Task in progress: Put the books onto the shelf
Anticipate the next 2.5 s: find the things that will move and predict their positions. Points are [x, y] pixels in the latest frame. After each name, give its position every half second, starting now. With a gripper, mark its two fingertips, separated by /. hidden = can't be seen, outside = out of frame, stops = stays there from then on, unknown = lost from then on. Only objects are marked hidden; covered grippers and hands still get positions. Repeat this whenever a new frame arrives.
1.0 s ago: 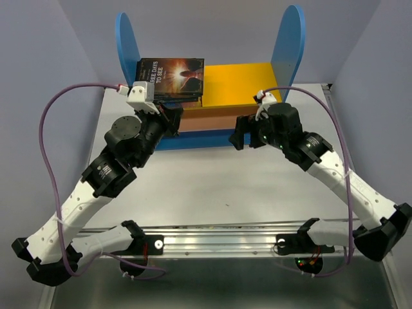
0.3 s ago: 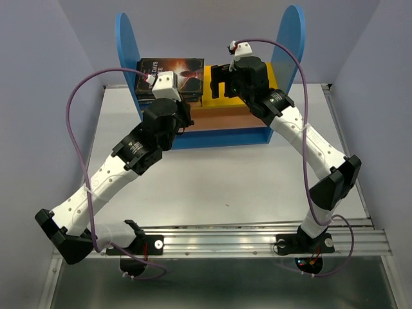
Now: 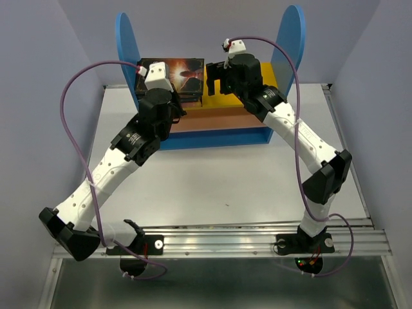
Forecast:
dark 'Three Days to See' book: [170, 77] [169, 73] [168, 71] stops
robot's left gripper: [179, 97]/[179, 97] [173, 91]/[173, 91] [169, 88]/[169, 88] [170, 88]/[170, 88] [171, 88]/[171, 88] [147, 93]/[173, 87]
robot's right gripper: [208, 80]/[232, 74] [204, 75]/[228, 68] [202, 76]/[225, 69] [201, 72]/[224, 64] [201, 70]/[225, 61] [217, 70]/[242, 66]

